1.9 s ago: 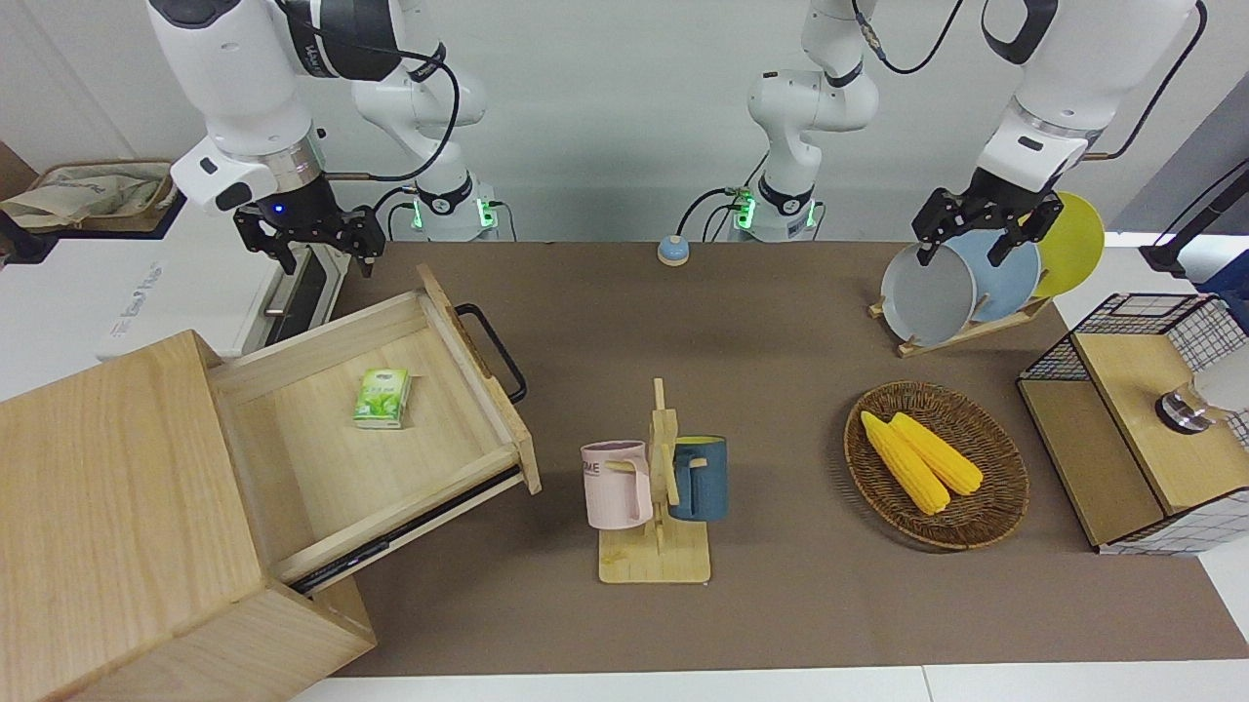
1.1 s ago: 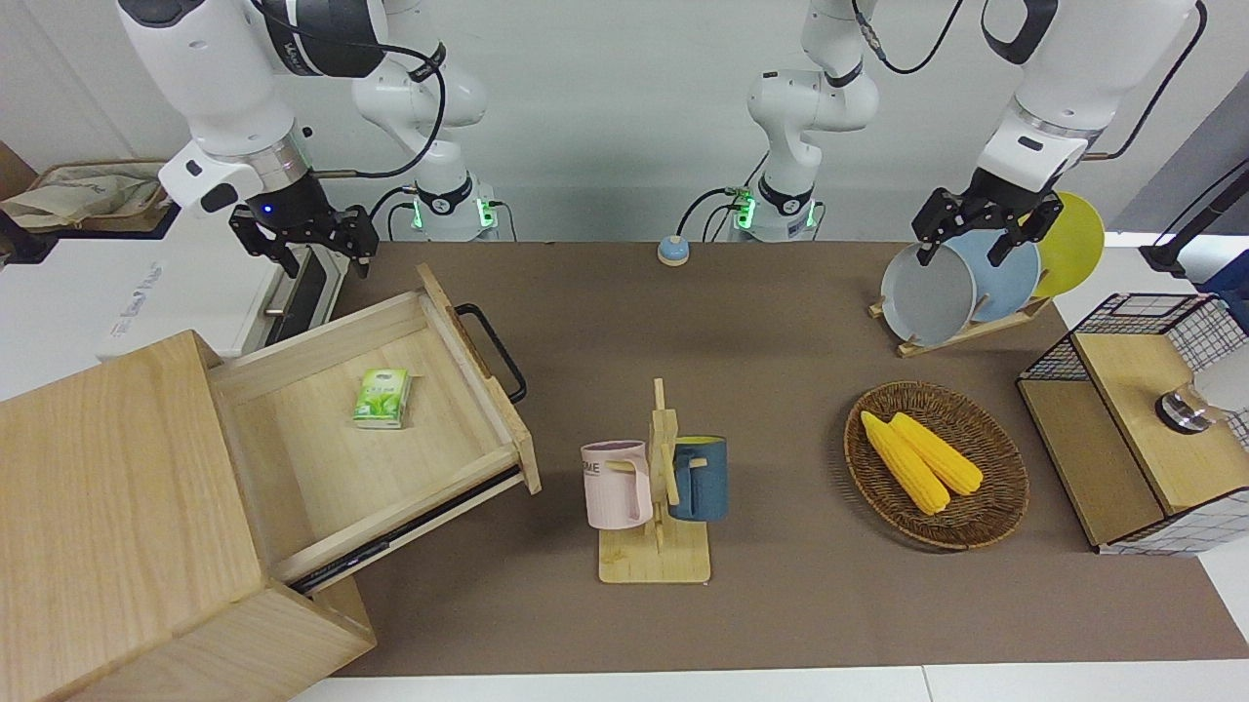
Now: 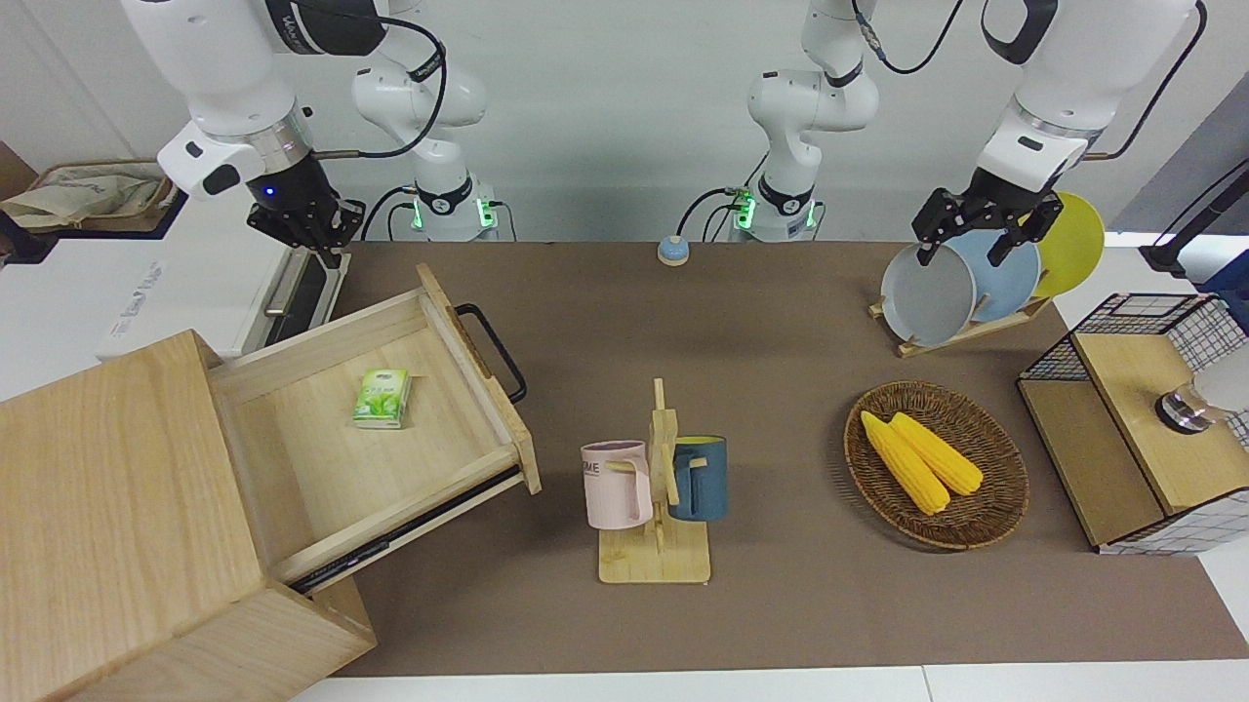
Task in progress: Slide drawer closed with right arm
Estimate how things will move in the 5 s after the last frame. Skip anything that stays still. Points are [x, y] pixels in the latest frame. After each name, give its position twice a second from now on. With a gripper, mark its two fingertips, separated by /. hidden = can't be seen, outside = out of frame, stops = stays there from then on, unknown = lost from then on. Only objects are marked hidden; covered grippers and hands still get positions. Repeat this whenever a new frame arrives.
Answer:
wooden drawer with black handle: [371, 423] [371, 423] [371, 423] [371, 423] [371, 423] [371, 423] [371, 423] [369, 424] [363, 426] [350, 432] [280, 465]
small green packet: [383, 398] [383, 398] [383, 398] [383, 398] [383, 398] [383, 398] [383, 398] [381, 399] [375, 401] [362, 406] [289, 440]
robot's right gripper: [333, 265]/[334, 265] [369, 241]/[369, 241] [437, 229]/[437, 229] [499, 270]/[500, 270] [538, 317]/[539, 317] [559, 337]/[559, 337] [558, 357]/[559, 357] [533, 376]/[534, 376] [519, 382]/[520, 382] [475, 397]/[475, 397] [433, 407]/[434, 408]

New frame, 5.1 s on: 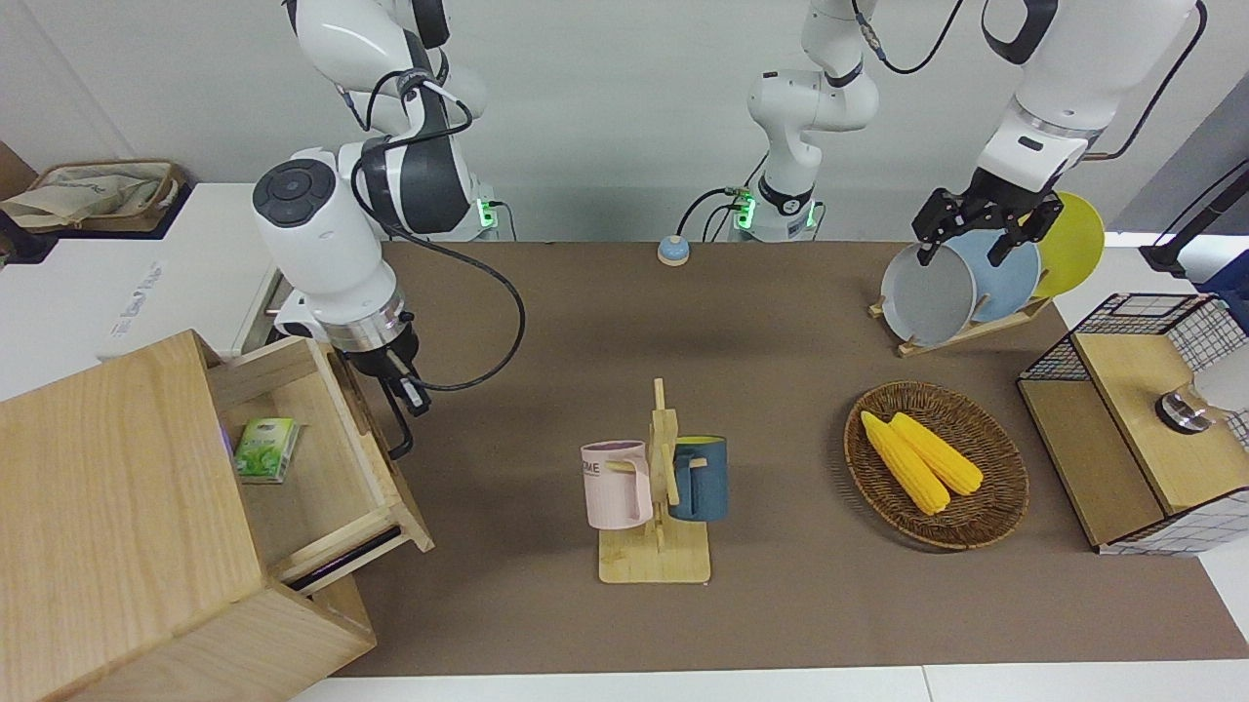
wooden drawer with black handle: [258, 476] [214, 497] [189, 509] [169, 519] stops
small green packet: [265, 450] [223, 468] hidden hidden hidden hidden hidden hidden hidden hidden hidden
robot's right gripper: [422, 409]/[423, 409] [373, 409]/[373, 410] [333, 405]/[333, 405] [304, 400]/[305, 401] [304, 400]/[304, 400] [322, 400]/[322, 400] [393, 385]/[393, 386] [408, 358]/[408, 358] [374, 310]/[374, 310] [336, 276]/[337, 276] [326, 270]/[351, 269]

